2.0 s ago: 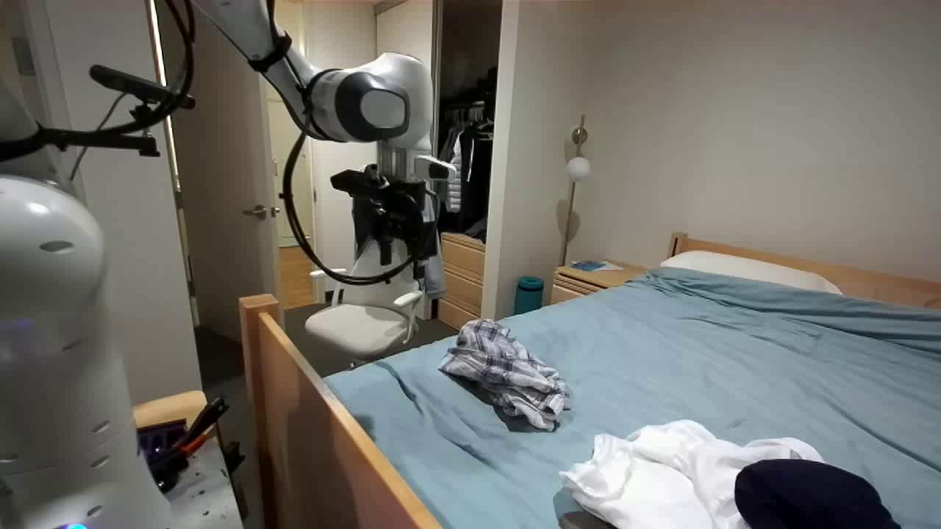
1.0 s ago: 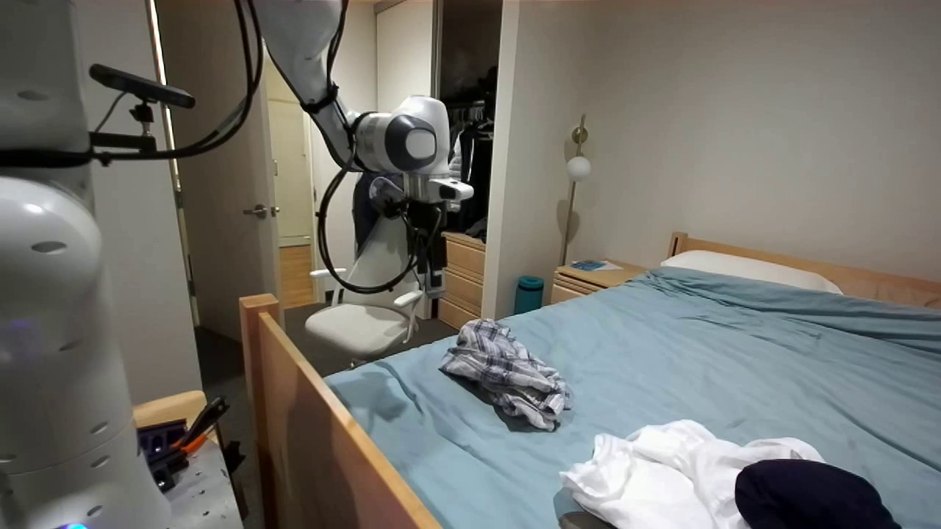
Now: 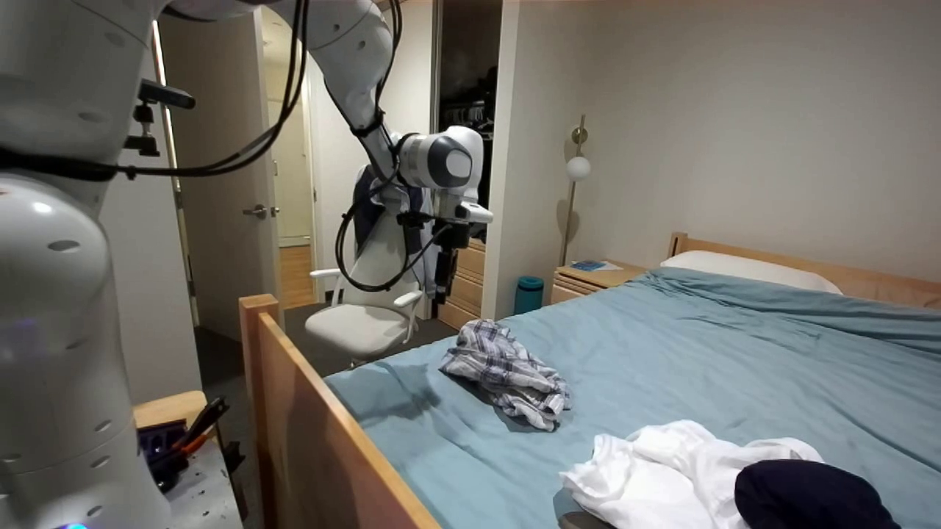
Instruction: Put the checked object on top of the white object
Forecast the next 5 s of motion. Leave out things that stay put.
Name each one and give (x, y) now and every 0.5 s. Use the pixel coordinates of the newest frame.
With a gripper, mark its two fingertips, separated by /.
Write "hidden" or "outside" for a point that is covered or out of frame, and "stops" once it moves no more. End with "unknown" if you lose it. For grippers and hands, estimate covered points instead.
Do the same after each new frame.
checked grey garment: (507, 373) (507, 373) (507, 373) (507, 373) (507, 373) (507, 373) (507, 374) (506, 376) (513, 375) (542, 367) (570, 359)
gripper: (440, 303)/(446, 296) (430, 298)/(445, 290) (438, 339)/(463, 331) (436, 345)/(462, 337) (460, 344)/(482, 332) (447, 354)/(473, 347) (449, 365)/(476, 358) (444, 384)/(463, 378) (452, 374)/(457, 372) (510, 355)/(511, 355) (581, 285)/(582, 285)

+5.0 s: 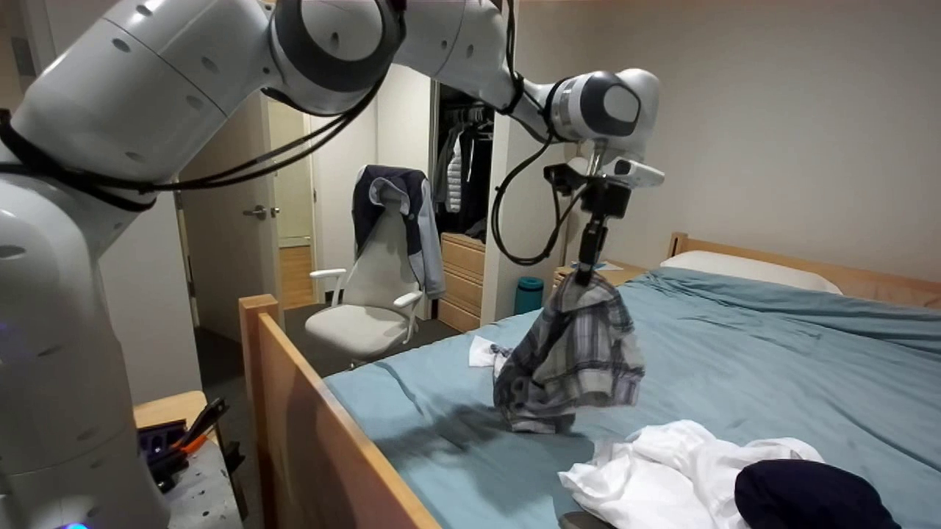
checked grey garment: (570, 359) (628, 347) (698, 345) (747, 373) (750, 419) (659, 463) (651, 466) stops
gripper: (581, 285)/(582, 285) (656, 239)/(657, 239) (739, 247)/(741, 248) (788, 262)/(794, 263) (779, 290)/(788, 293) (723, 326)/(736, 334) (668, 330)/(663, 334) (653, 331)/(634, 332) (664, 346)/(643, 336) (691, 385)/(654, 359) (692, 396)/(647, 367)

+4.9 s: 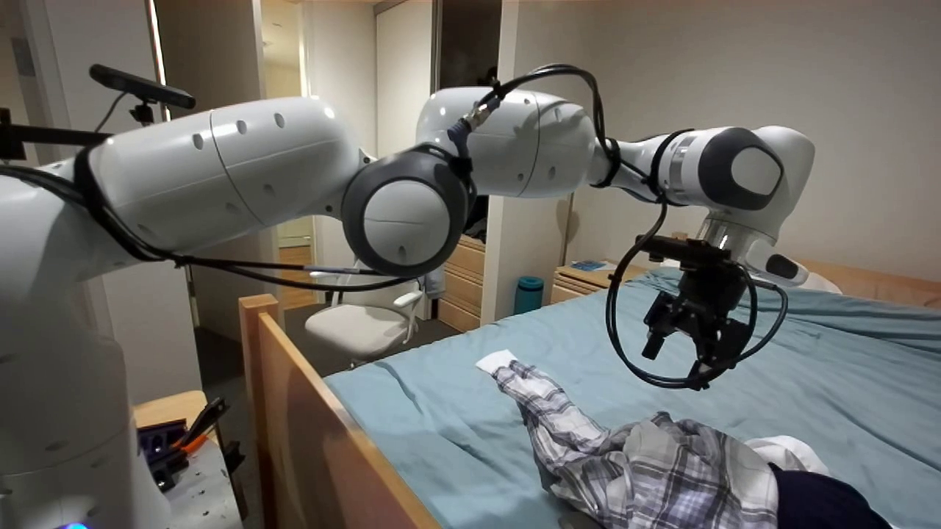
checked grey garment: (651, 466) (651, 466) (651, 469) (643, 474) (638, 476) (647, 468) (676, 436) (686, 420) (695, 403) (711, 408) (733, 427)
gripper: (689, 388)/(650, 361) (704, 424)/(645, 391) (739, 467)/(661, 432) outside/(659, 504) outside (707, 505)/(701, 501) (718, 346)/(712, 343) (732, 272)/(727, 269) (732, 248)/(728, 245) (726, 271)/(723, 267) (793, 312)/(792, 308)

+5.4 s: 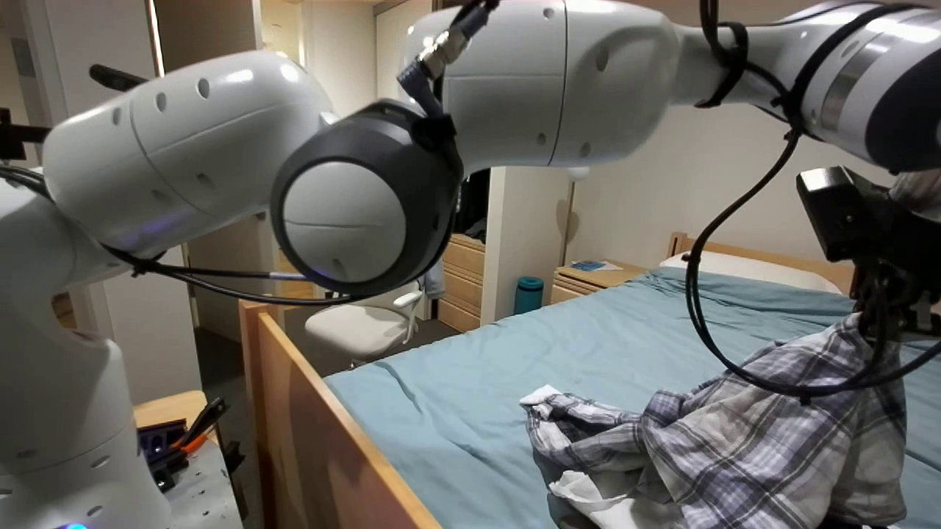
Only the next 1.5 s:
checked grey garment: (750, 442) (742, 452) (736, 459) (734, 460)
gripper: (856, 350)/(854, 346) (842, 387)/(838, 382) (860, 442)/(823, 413) (913, 471)/(802, 407)

